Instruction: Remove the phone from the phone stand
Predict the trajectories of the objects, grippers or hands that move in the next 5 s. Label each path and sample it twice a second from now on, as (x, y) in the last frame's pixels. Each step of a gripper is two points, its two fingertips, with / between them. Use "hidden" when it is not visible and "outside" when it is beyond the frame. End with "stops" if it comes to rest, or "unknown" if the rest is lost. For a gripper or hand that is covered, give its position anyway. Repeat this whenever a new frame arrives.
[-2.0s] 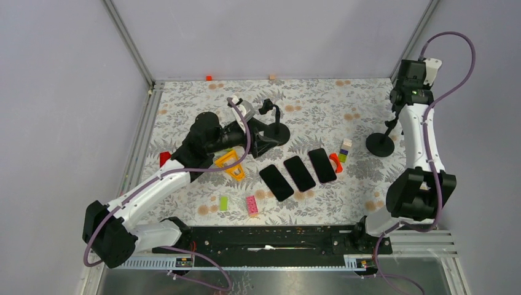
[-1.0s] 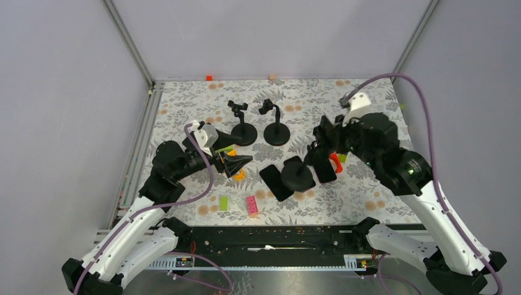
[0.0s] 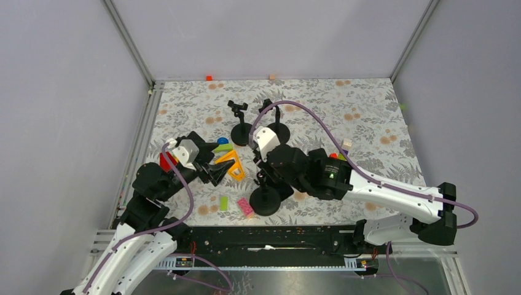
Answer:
black phone stand with round base: (265, 189) (258, 192) (254, 193) (255, 191) (255, 189) (255, 188) (255, 186) (256, 184) (256, 185) (257, 192) (258, 196)
black smartphone: (262, 162) (255, 163) (251, 163) (253, 164) (254, 163) (255, 162) (255, 160) (255, 159) (255, 161) (259, 169) (261, 174)
pink toy brick: (245, 207) (239, 209) (235, 211) stops
robot's left gripper: (220, 143)/(234, 159) (229, 151)/(240, 170) (234, 156)/(244, 175) (244, 166)/(251, 187) (248, 163)/(258, 182) (253, 163)/(263, 179) (257, 164)/(265, 176) (260, 168)/(264, 174) (260, 171)/(263, 177) (263, 181)/(264, 188) (264, 185)/(265, 192)
robot's right gripper: (265, 160)/(265, 159) (260, 163)/(260, 162) (254, 169)/(255, 168) (258, 165)/(259, 164) (260, 164)/(260, 163) (261, 163)/(262, 162) (261, 162)/(262, 161) (252, 167)/(267, 158) (268, 177)/(285, 157) (273, 197)/(276, 169) (262, 191)/(262, 164)

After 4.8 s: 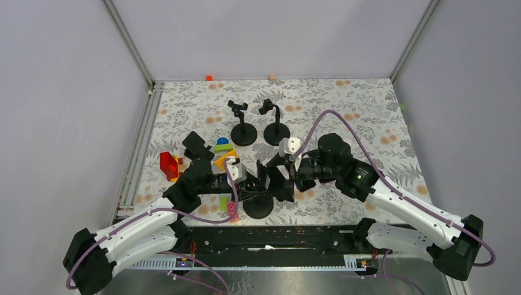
black phone stand with round base: (258, 196) (258, 196) (258, 197) (258, 198) (258, 198) (259, 197) (259, 198) (261, 202) (261, 207) (258, 205) (254, 198)
black smartphone: (261, 174) (261, 174) (263, 174) (264, 174) (265, 172) (266, 170) (268, 171) (271, 175) (277, 185) (289, 193) (299, 185)
robot's left gripper: (264, 184)/(265, 191) (264, 185)/(264, 192) (264, 186)/(264, 193) (264, 187)/(264, 194) (266, 187)/(266, 194) (266, 186)/(266, 193) (267, 187)/(267, 194) (269, 192)/(268, 199) (270, 199)/(269, 206) (272, 196)/(271, 204) (268, 186)/(268, 193)
robot's right gripper: (265, 193)/(266, 165) (260, 190)/(261, 163) (260, 187)/(262, 162) (257, 189)/(256, 168) (260, 189)/(260, 168) (257, 182)/(255, 163) (263, 184)/(258, 165) (268, 187)/(262, 169) (278, 193)/(269, 173) (289, 200)/(281, 176) (296, 203)/(289, 177)

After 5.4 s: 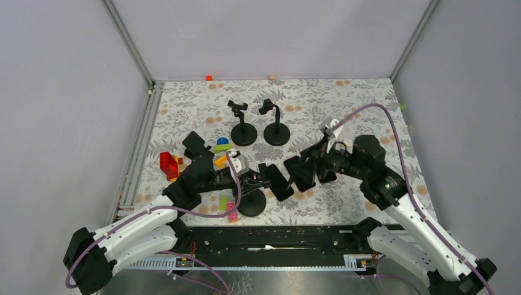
black phone stand with round base: (252, 193) (251, 189) (249, 188) (250, 185) (252, 181) (260, 172) (298, 140) (313, 124) (310, 119) stops
black smartphone: (303, 170) (328, 160) (358, 169) (358, 171) stops
robot's left gripper: (262, 177)/(264, 183) (258, 172)/(261, 178) (254, 170)/(258, 176) (252, 169)/(256, 175) (251, 168)/(254, 173) (266, 153)/(269, 159) (310, 116)/(313, 121) (325, 100)/(327, 105) (317, 97)/(320, 101) (312, 95)/(322, 110) (301, 82)/(316, 98)
robot's right gripper: (290, 167)/(300, 153) (330, 145)/(350, 149) (361, 155)/(375, 169) (360, 160)/(373, 174) (359, 158)/(373, 175) (365, 151)/(381, 170) (370, 146)/(387, 166) (368, 158)/(386, 177) (367, 160)/(385, 179) stops

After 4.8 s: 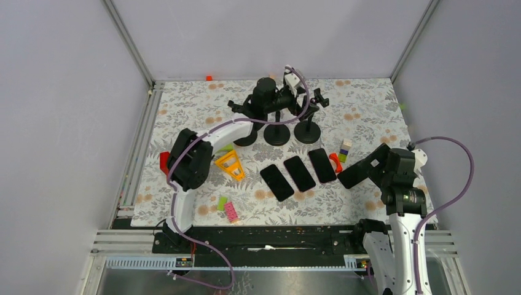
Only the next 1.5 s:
robot's left gripper: (305, 90)/(318, 106) (272, 91)/(292, 99) (221, 138)/(244, 140) (205, 161)/(227, 158)
robot's right gripper: (364, 160)/(382, 179) (356, 150)/(375, 167) (330, 152)/(353, 163) (324, 157)/(347, 165)

